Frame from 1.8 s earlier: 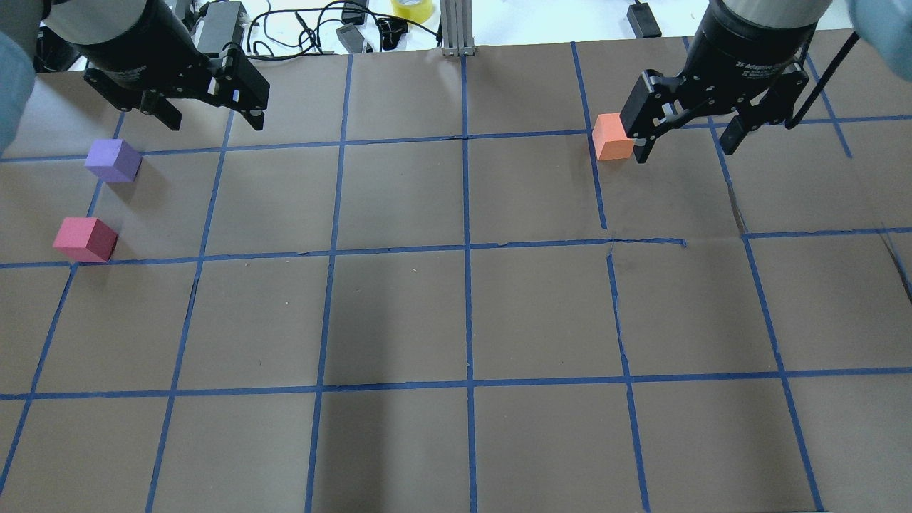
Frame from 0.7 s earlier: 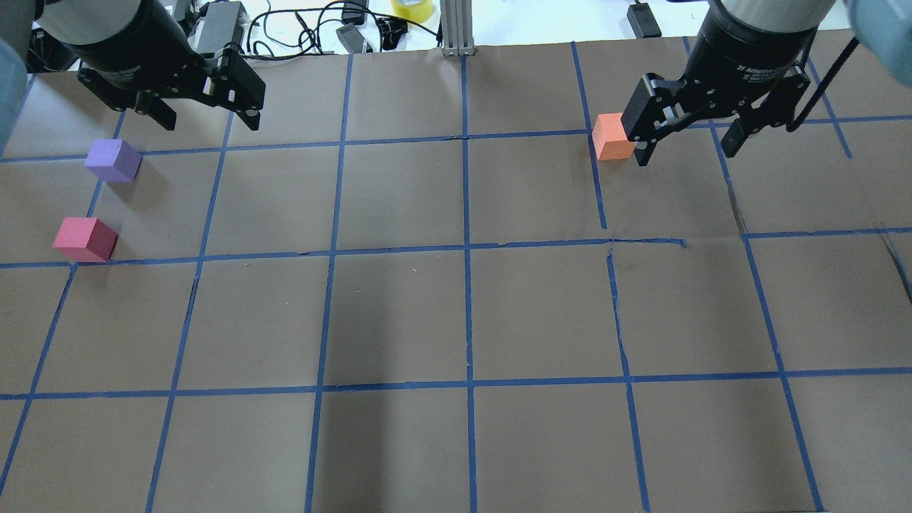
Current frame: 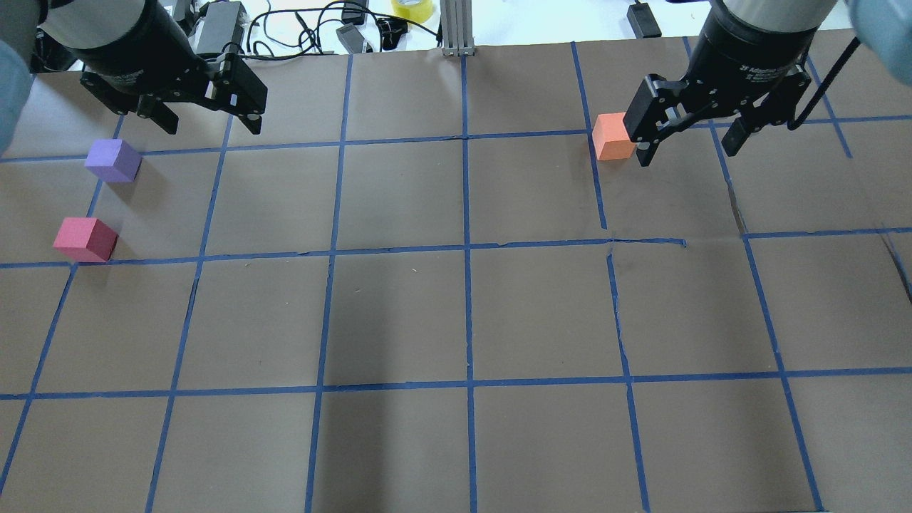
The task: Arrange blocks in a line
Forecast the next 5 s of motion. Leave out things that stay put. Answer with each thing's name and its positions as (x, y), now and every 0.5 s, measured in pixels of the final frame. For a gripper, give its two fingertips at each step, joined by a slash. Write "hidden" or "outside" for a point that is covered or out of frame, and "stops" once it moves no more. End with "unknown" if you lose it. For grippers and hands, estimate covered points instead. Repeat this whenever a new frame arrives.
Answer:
orange block: (614, 137) (614, 137) (614, 137) (614, 137) (614, 137) (614, 137) (614, 137) (614, 134) (559, 133) (482, 149) (446, 176)
robot's right gripper: (645, 158)/(724, 150) (651, 153)/(729, 143) (640, 115)/(713, 106) (611, 109)/(667, 102) (611, 121)/(660, 116) (603, 123)/(650, 118) (600, 130)/(644, 126) (602, 130)/(630, 128) (554, 120)/(583, 117) (462, 144)/(490, 144) (433, 173)/(461, 172)

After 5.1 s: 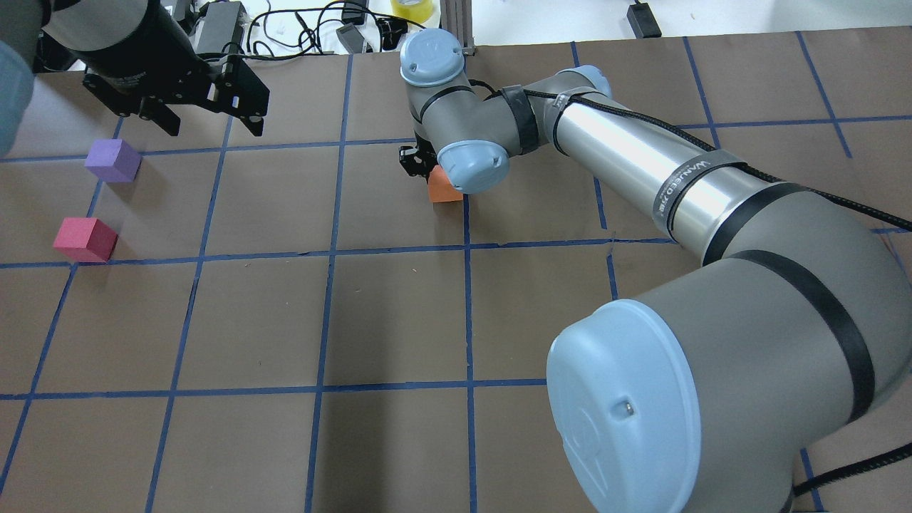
robot's left gripper: (182, 130)/(258, 129) (182, 130)/(258, 129) (182, 130)/(258, 129) (181, 132)/(257, 132) (151, 140)/(232, 141) (202, 129)/(273, 122) (288, 114)/(343, 102) (374, 121)/(422, 107) (410, 150)/(457, 137) (427, 171)/(473, 160) (422, 180)/(466, 171)
robot's right gripper: (434, 176)/(461, 175) (437, 182)/(464, 179) (433, 181)/(469, 178) (458, 149)/(508, 146) (544, 131)/(604, 123) (594, 161)/(666, 146) (614, 184)/(689, 166) (618, 194)/(692, 176) (624, 175)/(699, 158) (630, 164)/(705, 147) (630, 163)/(705, 146)

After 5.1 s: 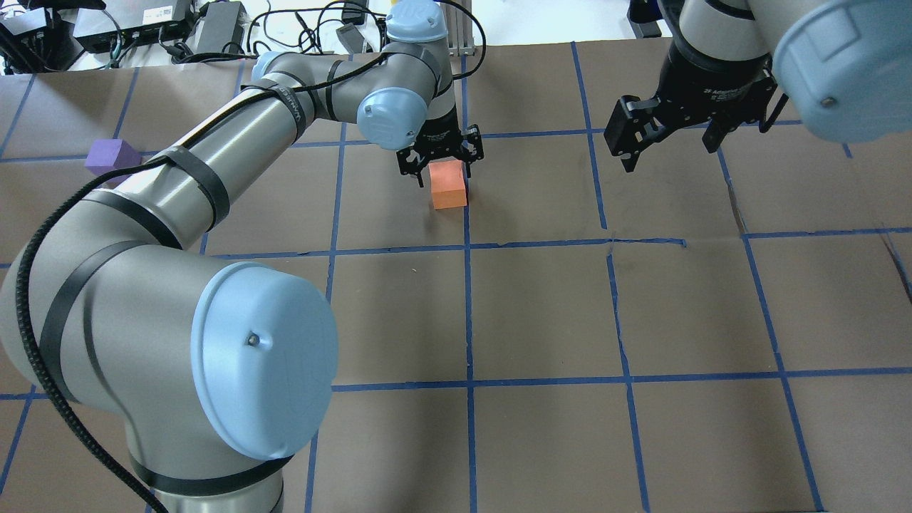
orange block: (447, 184) (446, 185) (407, 158) (301, 136) (179, 136) (101, 155) (83, 163) (87, 173) (92, 183) (105, 194) (102, 195)
robot's left gripper: (423, 182)/(466, 173) (429, 188)/(460, 181) (397, 159)/(423, 152) (290, 128)/(317, 121) (171, 138)/(197, 133) (85, 158)/(112, 156) (74, 164)/(102, 165) (77, 175)/(104, 176) (84, 183)/(110, 184) (97, 193)/(122, 194) (95, 194)/(120, 194)

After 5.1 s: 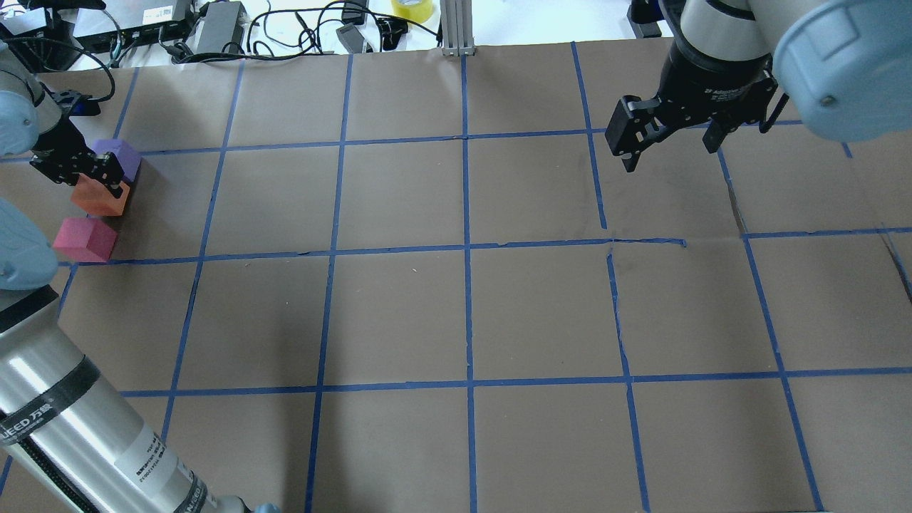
robot's left gripper: (93, 195)/(118, 195) (89, 198)/(114, 198) (90, 197)/(115, 197) (93, 195)/(118, 195) (95, 196)/(119, 196) (93, 197)/(124, 197) (62, 168)/(108, 169) (39, 114)/(93, 115) (3, 96)/(70, 96) (127, 102)/(196, 102) (197, 136)/(268, 130)

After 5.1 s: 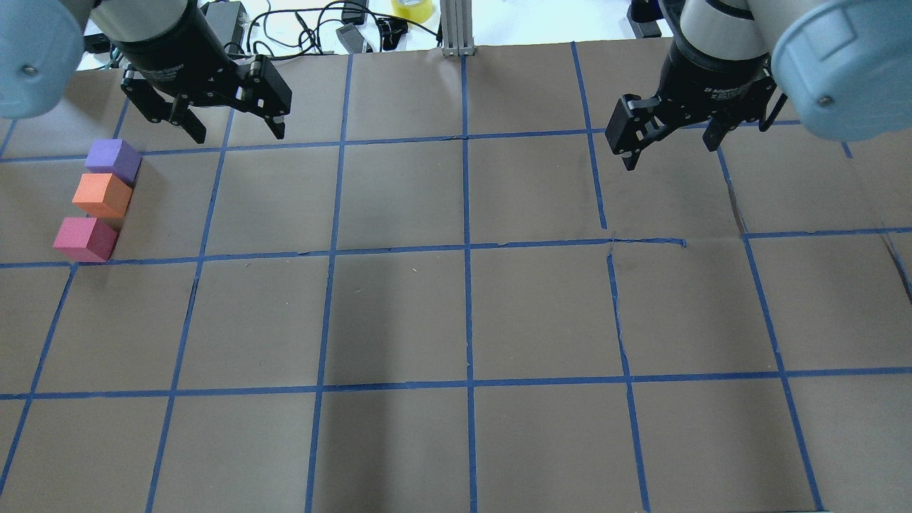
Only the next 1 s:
robot's left gripper: (206, 139)/(278, 134) (218, 153)/(291, 150) (217, 154)/(290, 151)

